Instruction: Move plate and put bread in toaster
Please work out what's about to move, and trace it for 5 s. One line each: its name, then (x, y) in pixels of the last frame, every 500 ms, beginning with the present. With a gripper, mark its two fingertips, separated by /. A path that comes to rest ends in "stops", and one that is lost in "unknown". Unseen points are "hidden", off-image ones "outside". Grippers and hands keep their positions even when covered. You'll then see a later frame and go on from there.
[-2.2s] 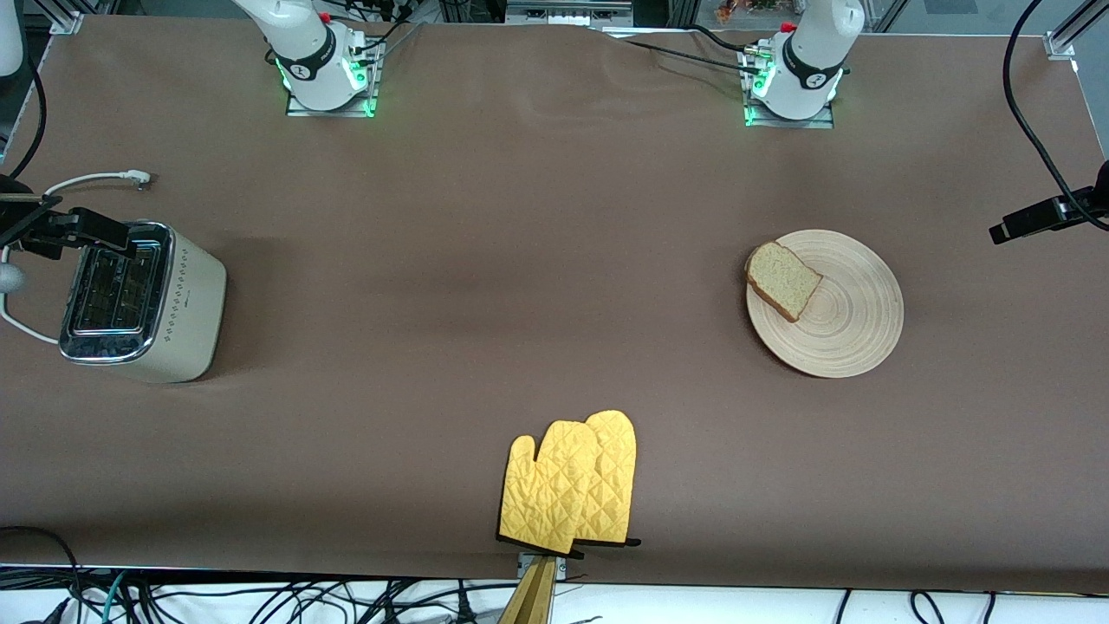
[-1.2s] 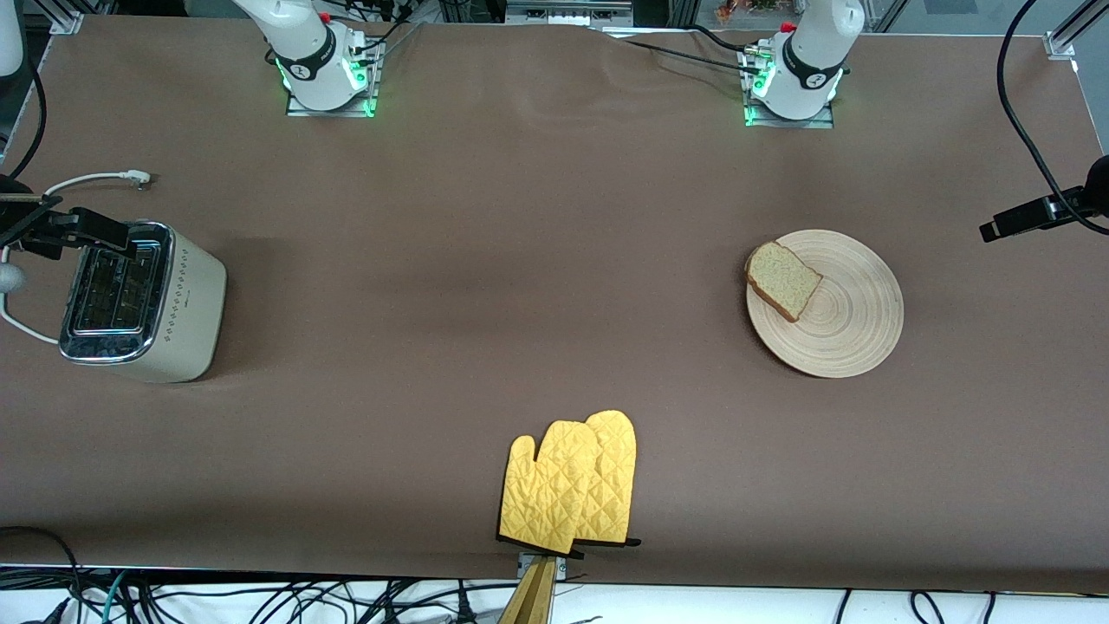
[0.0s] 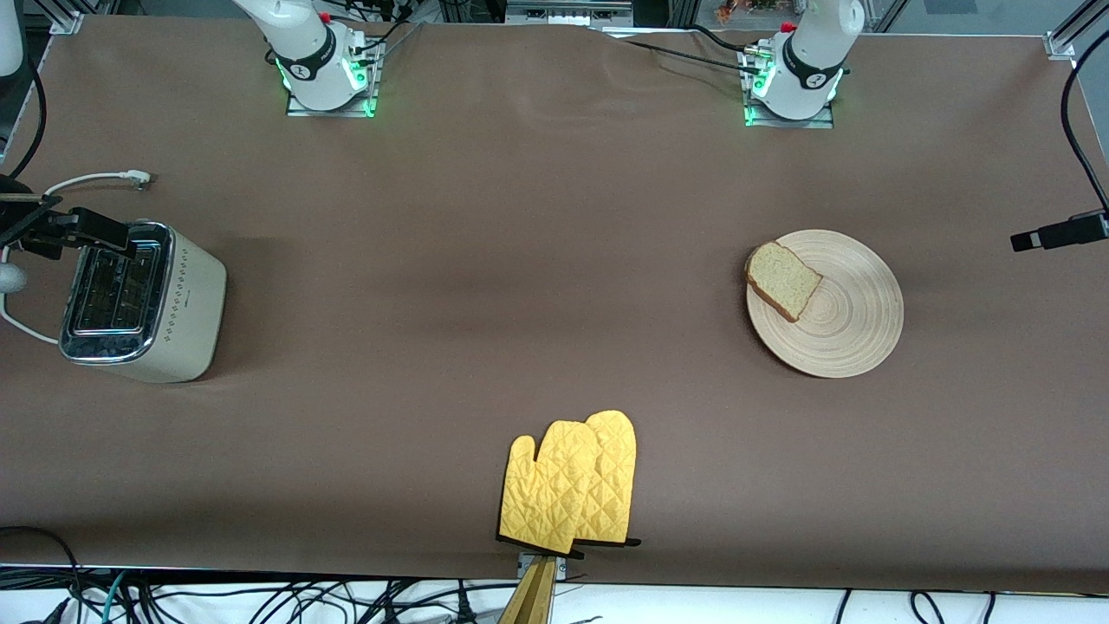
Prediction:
round wooden plate: (825, 303) (825, 303) (825, 303) (825, 303) (825, 303) (825, 303) (825, 303) (825, 303) (814, 303) (797, 302) (765, 306)
slice of bread: (783, 279) (783, 279) (783, 279) (783, 279) (783, 279) (783, 279) (783, 279) (783, 279) (773, 279) (755, 280) (724, 285)
robot's left gripper: (1014, 243)/(1055, 231) (987, 273)/(1013, 271) (963, 285)/(987, 284) (958, 285)/(980, 286) (951, 280)/(974, 283) (944, 280)/(964, 292) (939, 289)/(954, 300) (880, 298)/(887, 305) (852, 300)/(858, 305) (839, 300)/(841, 301) (813, 302)/(814, 304)

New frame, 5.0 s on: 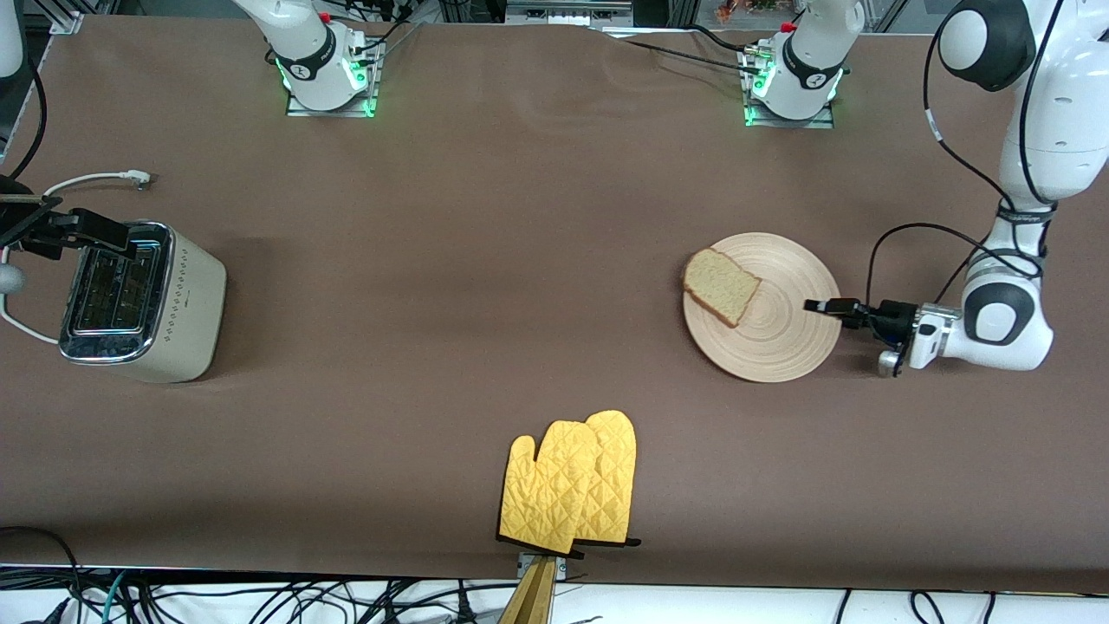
round wooden plate: (762, 307) (696, 317) (601, 311) (520, 301) (493, 299) stops
slice of bread: (721, 286) (653, 296) (560, 292) (482, 287) (454, 285) stops
robot's left gripper: (806, 304)/(807, 305) (743, 315)/(744, 316) (656, 307)/(657, 308) (557, 290)/(560, 291) (533, 284)/(537, 286) (559, 307)/(578, 312) (703, 301)/(733, 316) (823, 245)/(884, 273) (872, 187)/(941, 198) (881, 209)/(950, 215) (926, 212)/(996, 215)
robot's right gripper: (63, 253)/(131, 253) (63, 253)/(131, 253) (63, 253)/(131, 253) (63, 253)/(131, 253) (63, 253)/(131, 253) (63, 253)/(131, 253) (63, 253)/(131, 253) (63, 253)/(131, 253) (63, 255)/(131, 255) (116, 280)/(175, 279) (234, 292)/(286, 298)

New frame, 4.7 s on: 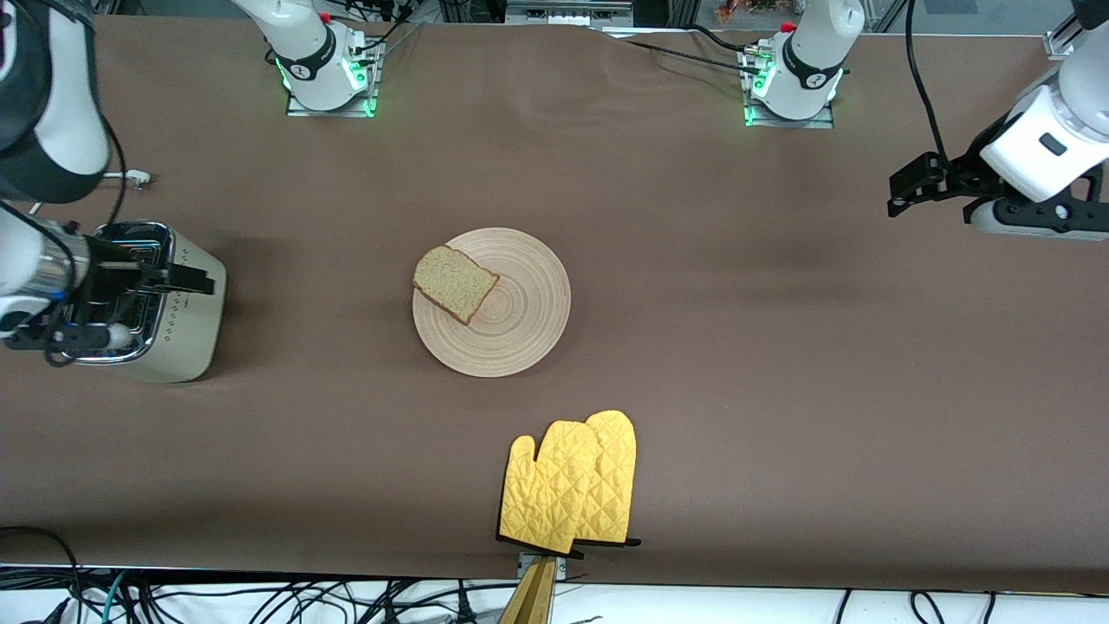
slice of bread: (456, 283) (456, 283) (456, 283) (456, 283) (456, 283) (454, 283) (459, 290) (456, 297) (380, 292) (266, 271) (159, 268)
robot's left gripper: (892, 209)/(961, 215) (942, 212)/(1012, 214) (939, 213)/(1008, 215) (936, 213)/(1005, 215) (936, 213)/(1005, 215) (936, 213)/(1005, 215) (936, 213)/(1005, 215) (936, 213)/(1005, 215) (935, 213)/(1005, 216) (924, 216)/(997, 219) (926, 216)/(998, 219)
robot's right gripper: (155, 288)/(211, 287) (299, 295)/(348, 305) (363, 269)/(406, 288) (377, 256)/(415, 280) (411, 247)/(447, 272) (423, 257)/(442, 270) (432, 264)/(436, 266) (433, 272)/(436, 274) (371, 273)/(374, 275) (230, 242)/(234, 244) (105, 233)/(111, 234)

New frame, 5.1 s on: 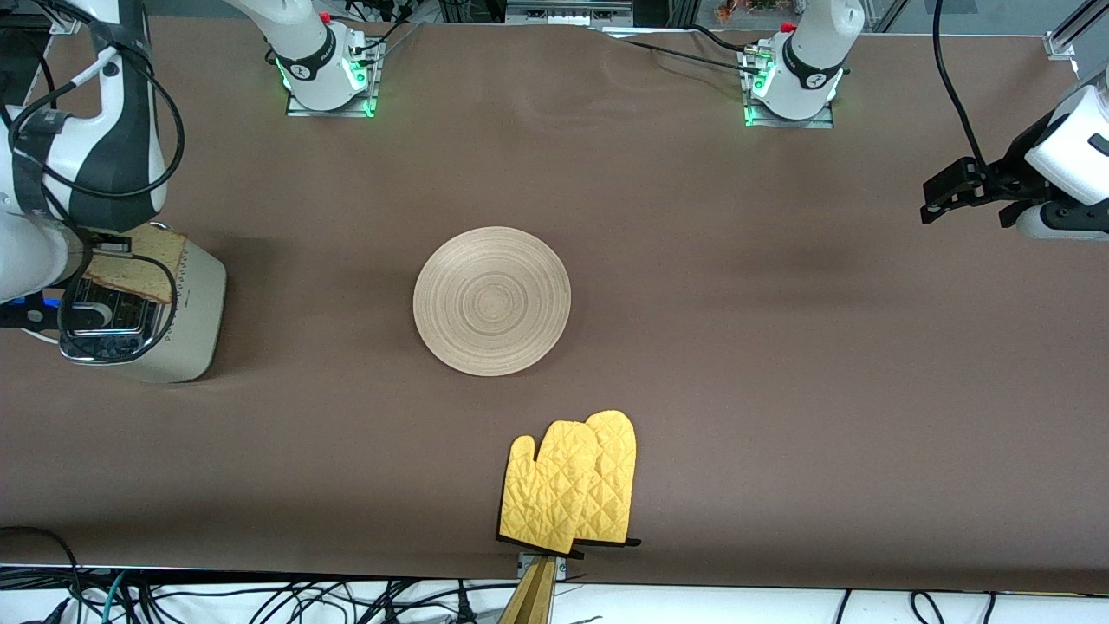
slice of bread: (132, 267) (56, 283) (52, 288) (64, 292) (70, 295) (74, 295) (81, 296) (92, 296) hidden hidden hidden
robot's left gripper: (926, 216)/(998, 219) (925, 216)/(998, 219) (921, 216)/(993, 220) (917, 218)/(989, 222) (918, 220)/(990, 223) (916, 224)/(988, 227) (915, 224)/(986, 227) (923, 233)/(995, 236) stops
robot's right gripper: (86, 238)/(92, 238) (2, 261)/(9, 261) outside/(2, 267) (17, 281)/(23, 281) (32, 287)/(38, 287) (32, 287)/(38, 287) (54, 291)/(59, 291) (83, 295)/(88, 295) (95, 300)/(100, 300) (99, 302)/(104, 301) (85, 308)/(129, 308)

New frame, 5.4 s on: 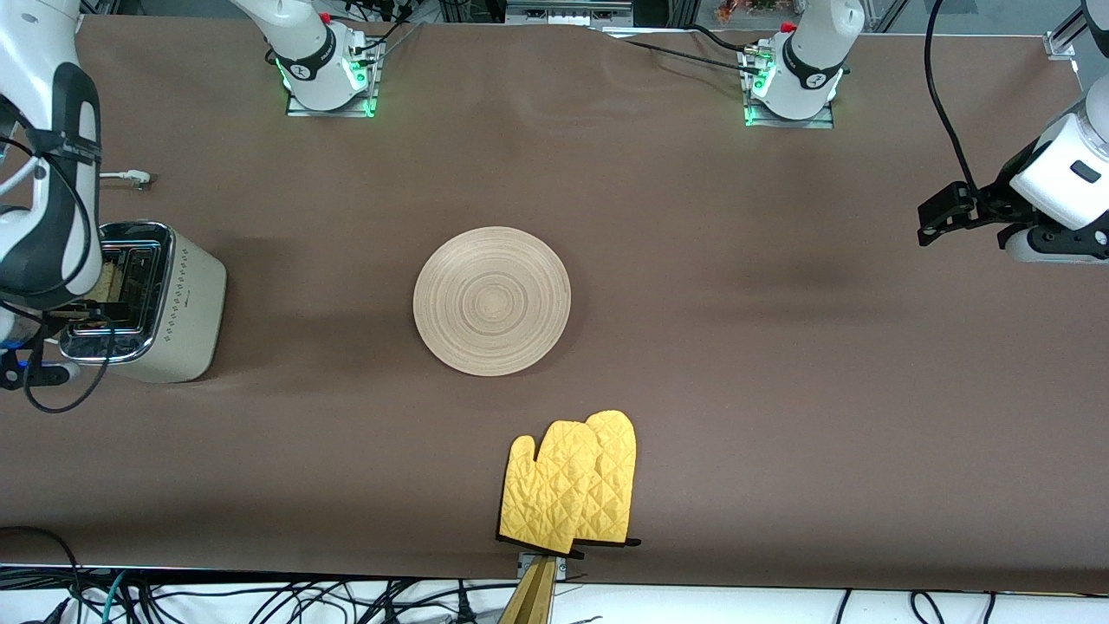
robot's right gripper: (57, 310)/(122, 310) (50, 289)/(113, 289) (74, 285)/(137, 281) (93, 290)/(158, 282) (103, 281)/(176, 277) (108, 253)/(180, 259) (157, 282)/(219, 299) (140, 289)/(205, 306) (109, 251)/(176, 270) (119, 233)/(183, 251) (129, 236)/(191, 251)

